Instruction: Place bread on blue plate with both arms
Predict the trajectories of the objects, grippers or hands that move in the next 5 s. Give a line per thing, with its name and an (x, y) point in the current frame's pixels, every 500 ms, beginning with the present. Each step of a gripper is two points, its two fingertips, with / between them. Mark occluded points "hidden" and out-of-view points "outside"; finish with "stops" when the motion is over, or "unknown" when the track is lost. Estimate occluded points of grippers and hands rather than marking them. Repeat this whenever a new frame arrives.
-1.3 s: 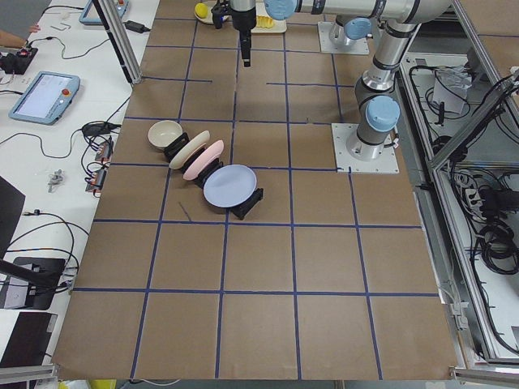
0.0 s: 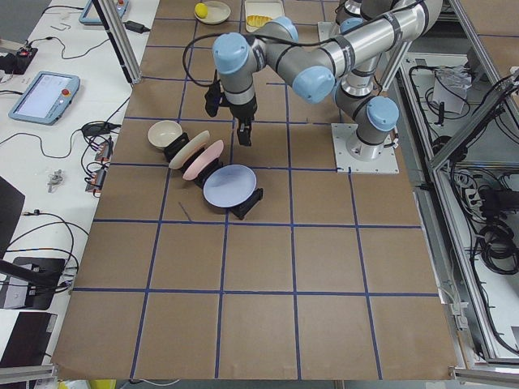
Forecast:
blue plate: (230, 186) (230, 186) (230, 186) (230, 186) (230, 186) (229, 183) (238, 169) (250, 151) (253, 111) (251, 92) (245, 86)
left gripper: (247, 146)/(242, 143) (235, 171)/(233, 167) (223, 196)/(224, 190) (212, 219)/(216, 211) (212, 217)/(216, 211) (210, 214)/(214, 210) (219, 198)/(222, 195) (231, 177)/(233, 175) (239, 133)/(240, 130) (237, 110)/(239, 107) (230, 102)/(232, 98)

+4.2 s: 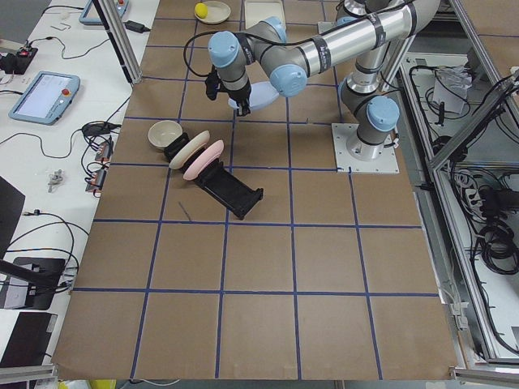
blue plate: (255, 96) (248, 90) (242, 84) (237, 79) stops
yellow ridged bread: hidden hidden hidden (249, 4) (239, 24) (232, 42) (230, 56) (229, 69) stops
left gripper: (242, 115)/(243, 113) (234, 107)/(236, 104) (227, 99)/(229, 95) (220, 92)/(222, 87) (219, 94)/(220, 88) (223, 92)/(224, 86) (237, 83)/(238, 77) (251, 74)/(251, 69) (251, 71)/(250, 66) (250, 68)/(249, 64) (250, 66)/(249, 61)
right gripper: outside outside outside (248, 8)/(248, 4) (237, 27)/(237, 23) (230, 45)/(230, 41) (228, 59)/(228, 54) (227, 71)/(227, 66) (218, 51)/(218, 46) (209, 31)/(209, 26) (201, 15)/(202, 10)

